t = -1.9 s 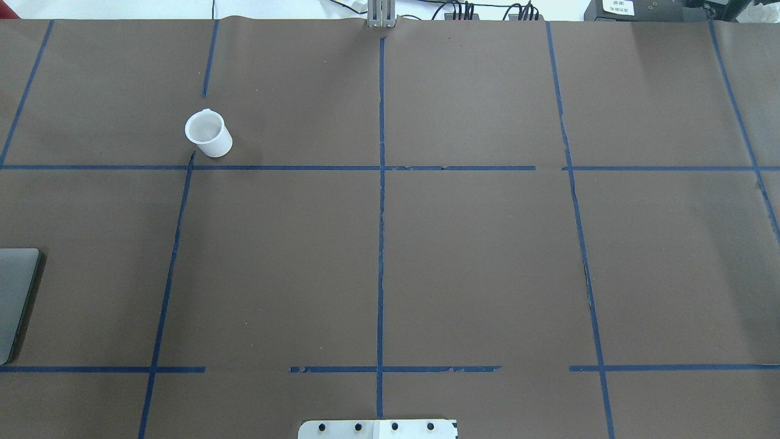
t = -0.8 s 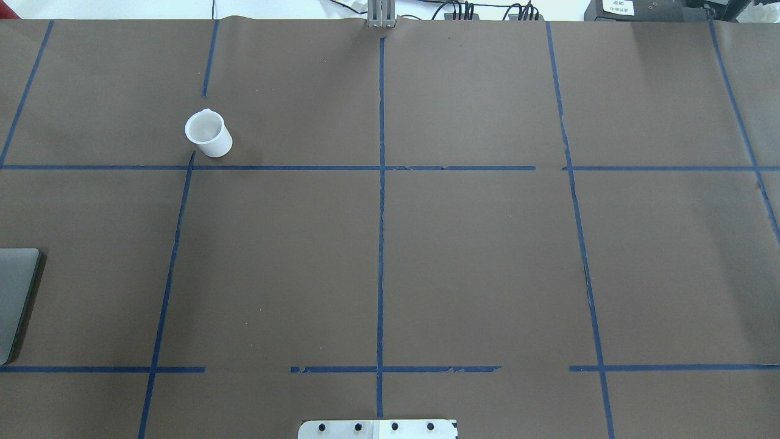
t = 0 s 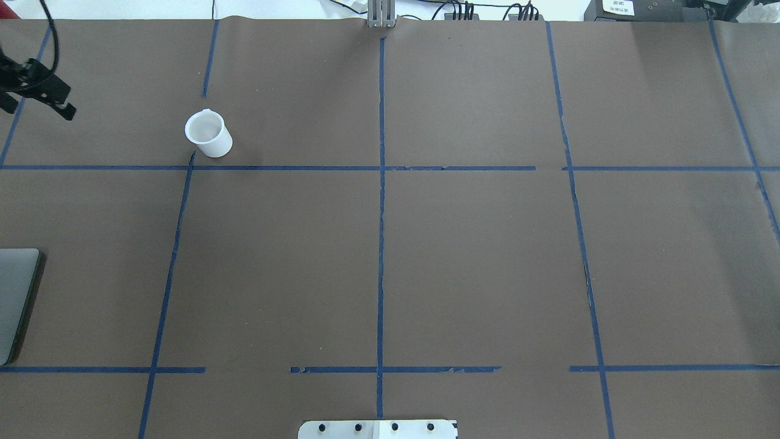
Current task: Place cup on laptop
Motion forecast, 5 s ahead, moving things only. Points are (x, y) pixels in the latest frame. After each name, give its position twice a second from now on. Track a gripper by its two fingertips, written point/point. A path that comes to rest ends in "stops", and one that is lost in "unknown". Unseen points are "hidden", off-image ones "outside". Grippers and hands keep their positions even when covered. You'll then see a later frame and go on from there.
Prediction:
white cup: (208, 133) (208, 133) (208, 133) (208, 133) (208, 133) (208, 133) (210, 136) (201, 136) (170, 130) (144, 124) hidden
black robot gripper: (71, 117)/(11, 111) (146, 97)/(92, 95) (186, 90)/(136, 91) (220, 89)/(173, 92) (226, 107)/(181, 110) (230, 116)/(186, 119) (222, 119)/(198, 121) (204, 117)/(196, 119) (176, 111)/(167, 112) (151, 106)/(143, 107) outside

